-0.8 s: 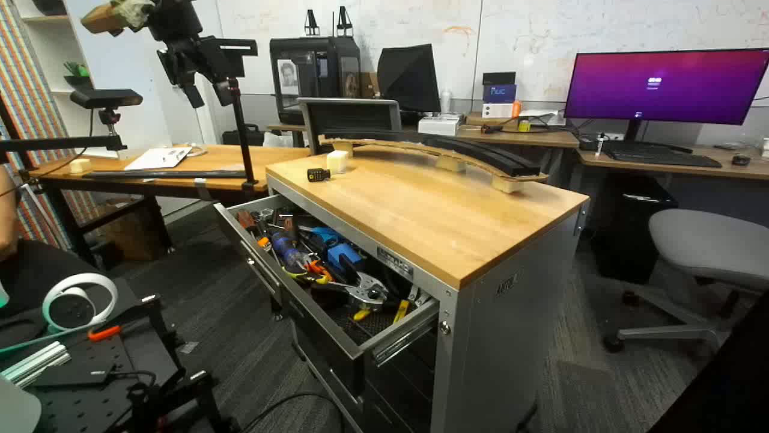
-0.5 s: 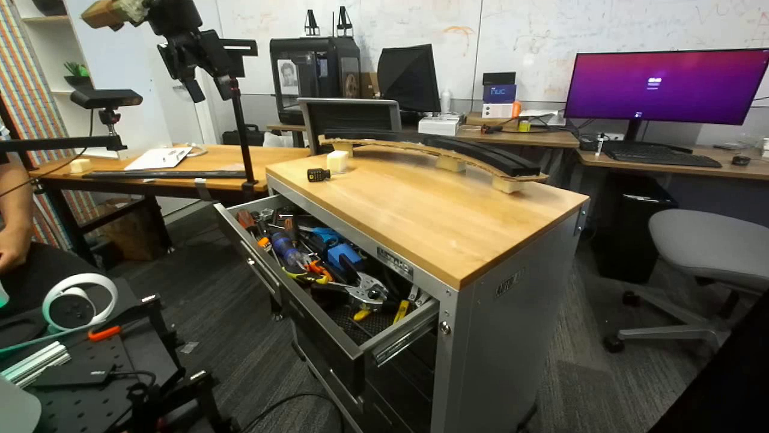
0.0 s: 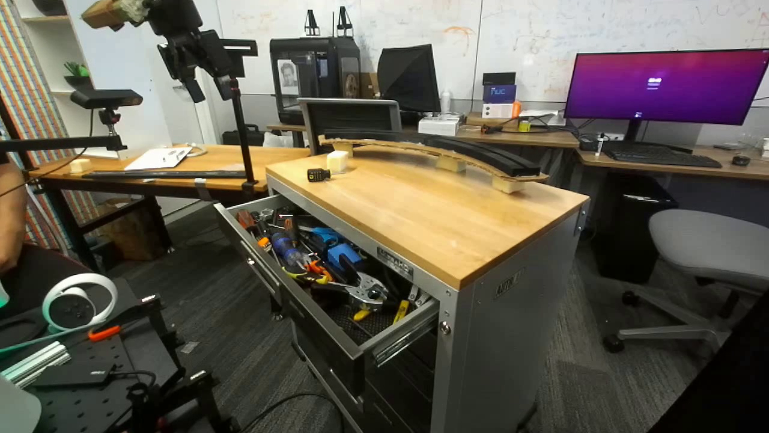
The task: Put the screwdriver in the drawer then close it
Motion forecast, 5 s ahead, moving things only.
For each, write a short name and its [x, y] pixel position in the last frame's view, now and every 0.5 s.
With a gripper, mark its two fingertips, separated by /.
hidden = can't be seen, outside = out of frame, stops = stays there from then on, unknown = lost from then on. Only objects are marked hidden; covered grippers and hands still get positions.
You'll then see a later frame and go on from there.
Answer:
stubby black screwdriver: [320, 174] [320, 174] [321, 173] [323, 172] [325, 171] [332, 172] [338, 173] [338, 175] [307, 176] [277, 177] [262, 188]
black robot gripper: [199, 101]/[228, 99] [213, 124]/[235, 123] [247, 138]/[264, 137] [283, 153]/[294, 149] [315, 165]/[321, 160] [322, 169]/[328, 164] [329, 172]/[335, 167] [329, 175]/[335, 170] [298, 178]/[305, 173] [268, 180]/[275, 176] [240, 187]/[248, 182]

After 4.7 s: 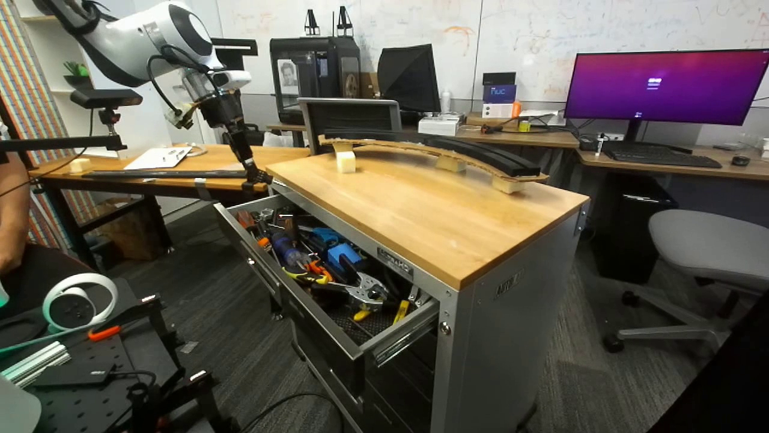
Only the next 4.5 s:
stubby black screwdriver: [263, 178] [261, 198] [259, 217] [258, 225] [258, 225] [269, 223] hidden hidden hidden hidden
black metal tool drawer: [324, 272] [324, 272] [324, 272] [324, 272] [324, 272] [336, 264] [346, 257] stops
black robot gripper: [254, 182]/[261, 177] [227, 192]/[237, 186] [201, 202]/[213, 196] [201, 225]/[210, 218] [217, 256]/[222, 249] [247, 242]/[253, 235] [271, 219]/[275, 215] [277, 203]/[282, 199] [258, 190]/[263, 185] [239, 182]/[245, 177]

